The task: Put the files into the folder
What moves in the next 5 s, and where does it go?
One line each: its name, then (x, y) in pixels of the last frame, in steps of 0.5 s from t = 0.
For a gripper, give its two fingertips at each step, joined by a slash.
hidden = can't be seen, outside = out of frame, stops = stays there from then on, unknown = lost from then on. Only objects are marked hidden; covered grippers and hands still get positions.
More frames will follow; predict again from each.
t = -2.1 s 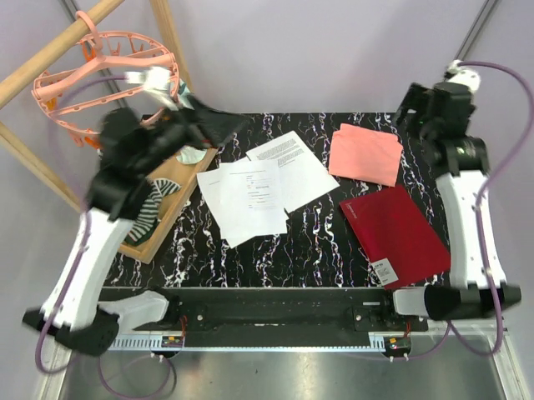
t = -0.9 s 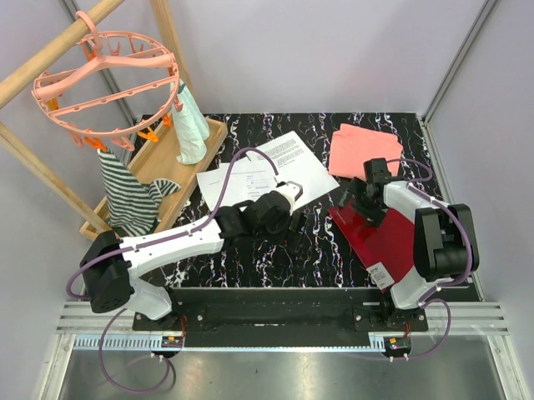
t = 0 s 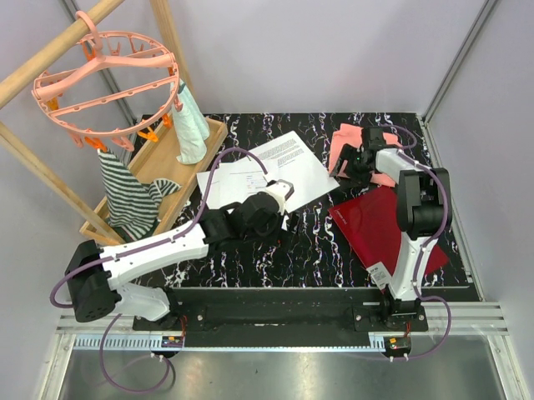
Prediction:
red folder: (388, 238) (388, 238) (388, 238) (388, 238) (386, 233) (383, 229) stops
folded pink cloth: (365, 154) (374, 136) stops
robot's left gripper: (273, 227)/(298, 239) (273, 230)/(298, 242) (292, 236)/(315, 248) (332, 234)/(354, 242) (337, 217)/(357, 220) (316, 216)/(339, 222) (345, 264)/(355, 286) (345, 267)/(352, 286) (342, 264)/(350, 282) (354, 253)/(363, 273) (360, 255)/(367, 273)
robot's right gripper: (331, 176)/(349, 186) (358, 144)/(377, 155) (380, 169)/(401, 183) (399, 192)/(417, 211) (395, 196)/(412, 215) (385, 204)/(402, 225) (408, 176)/(428, 199) (405, 179)/(425, 201) (398, 178)/(416, 201) (395, 174)/(413, 196) (396, 172)/(414, 195)

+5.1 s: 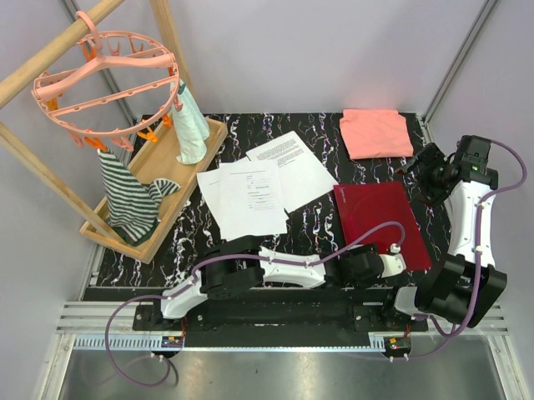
red folder: (382, 227) (376, 212) (371, 205) (370, 205) (370, 205) (370, 204) (368, 202) (365, 198) (359, 194) (359, 192) (373, 189)
white sheet with printed paragraphs: (292, 171) (292, 171) (292, 171) (292, 171) (292, 171) (292, 171) (292, 171) (292, 171) (292, 171) (293, 172) (298, 180)
robot's left gripper: (360, 255)/(367, 273) (355, 249)/(356, 251) (350, 243)/(350, 244) (330, 207)/(341, 212) (327, 219)/(336, 220) (331, 223)/(338, 225) (334, 223)/(340, 224) (335, 222)/(340, 223) (335, 222)/(340, 224) (332, 226)/(340, 228) (330, 214)/(341, 217)
robot's right gripper: (396, 172)/(414, 195) (398, 190)/(414, 214) (391, 201)/(406, 224) (372, 218)/(383, 243) (364, 228)/(372, 253) (363, 224)/(369, 247) (366, 218)/(371, 240) (370, 216)/(374, 236) (376, 210)/(378, 225) (378, 217)/(378, 217) (391, 215)/(391, 215)

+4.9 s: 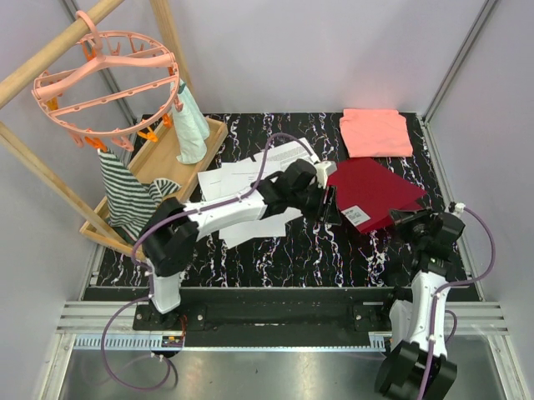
red folder: (372, 192) (377, 180) (356, 173) (352, 175) (349, 176) (349, 177) (350, 176) (354, 177) (360, 181) (360, 196) (349, 215)
white sheet with printed paragraphs: (296, 178) (304, 187) (296, 186) (294, 187) (292, 187) (289, 188) (289, 188) (289, 184) (289, 175) (293, 169) (293, 169)
robot's left gripper: (329, 219)/(340, 222) (323, 200)/(336, 202) (318, 166)/(339, 159) (340, 156)/(356, 134) (341, 134)/(357, 126) (352, 131)/(380, 139) (346, 141)/(374, 152) (357, 147)/(369, 152) (365, 153)/(365, 154) (353, 148)/(353, 148) (342, 165)/(342, 165)
robot's right gripper: (390, 212)/(390, 212) (401, 194)/(401, 194) (377, 184)/(377, 184) (371, 183)/(371, 183) (364, 182)/(364, 182) (359, 184)/(359, 184) (359, 183)/(359, 183) (359, 183)/(359, 183) (360, 178)/(369, 180) (378, 154)/(400, 172) (366, 141)/(383, 165)

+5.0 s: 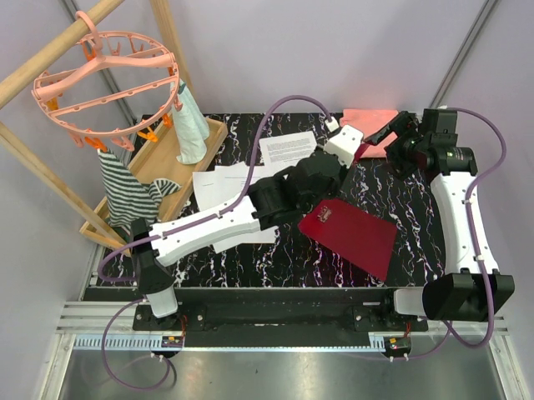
red folder: (349, 215) (350, 217) (350, 220) (354, 211) (367, 186) (366, 194) (374, 205) (362, 213) (355, 217) (354, 217) (345, 216)
white sheet with printed paragraphs: (293, 169) (292, 168) (292, 167) (293, 166) (295, 165) (293, 164) (305, 168) stops
robot's left gripper: (342, 163)/(342, 163) (346, 173)/(346, 173) (351, 177)/(351, 177) (346, 177)/(363, 188) (293, 174)/(315, 185) (254, 187)/(273, 188) (245, 199)/(262, 198) (232, 206)/(251, 203) (226, 202)/(248, 201) (262, 208)/(282, 206) (288, 218)/(299, 216)
robot's right gripper: (366, 141)/(383, 164) (364, 152)/(372, 162) (354, 155)/(365, 166) (357, 160)/(357, 160) (368, 151)/(368, 151) (351, 168)/(351, 168) (366, 176)/(366, 176) (315, 205)/(325, 200) (271, 239)/(293, 236) (298, 196)/(319, 200) (328, 193)/(348, 202)

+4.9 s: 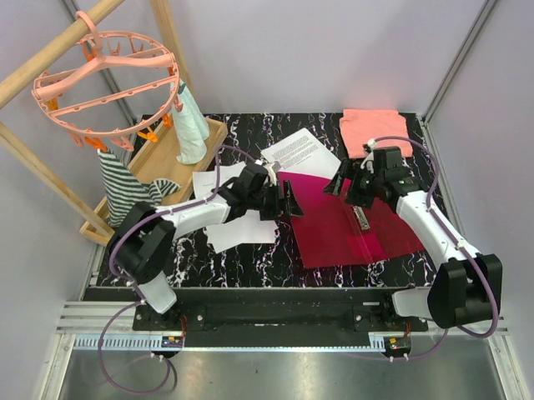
red folder: (352, 217) (322, 212) (316, 215) (313, 217) (313, 217) (313, 216) (313, 216) (312, 216) (309, 218) stops
robot's left gripper: (285, 217)/(302, 213) (265, 209)/(265, 209) (237, 219)/(253, 220) (251, 172)/(265, 175) (298, 202)/(310, 201) (303, 199)/(314, 198) (305, 203)/(314, 203) (304, 207)/(315, 209) (302, 207)/(314, 209) stops
robot's right gripper: (324, 192)/(344, 200) (332, 204)/(347, 212) (323, 217)/(329, 221) (320, 215)/(327, 219) (320, 214)/(325, 217) (322, 216)/(324, 218) (319, 224)/(320, 225) (318, 221)/(320, 223) (317, 222)/(317, 222) (312, 230)/(312, 230) (313, 230)/(313, 230)

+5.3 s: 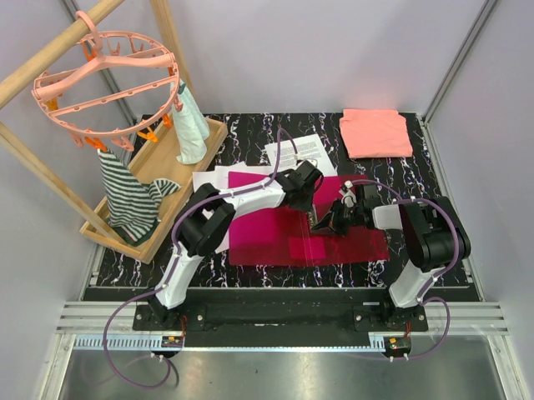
red folder: (307, 219) (304, 219) (300, 218) stops
white sheet with printed paragraphs: (302, 172) (307, 173) (320, 175) stops
robot's left gripper: (302, 207)/(307, 207) (306, 206)/(306, 206) (305, 206)/(305, 206) (305, 207)/(305, 207) (305, 207)/(305, 207) (287, 208)/(298, 209) (294, 230)/(294, 230) (294, 229)/(294, 229) (295, 227)/(295, 227) (298, 227)/(298, 227) (296, 233)/(299, 233)
robot's right gripper: (313, 230)/(313, 230) (313, 230)/(313, 230) (311, 226)/(313, 227) (300, 229)/(302, 230) (300, 230)/(301, 231) (300, 231)/(300, 231) (301, 231)/(301, 231) (301, 234)/(301, 234) (303, 231)/(303, 231) (305, 227)/(305, 227) (301, 208)/(308, 215)

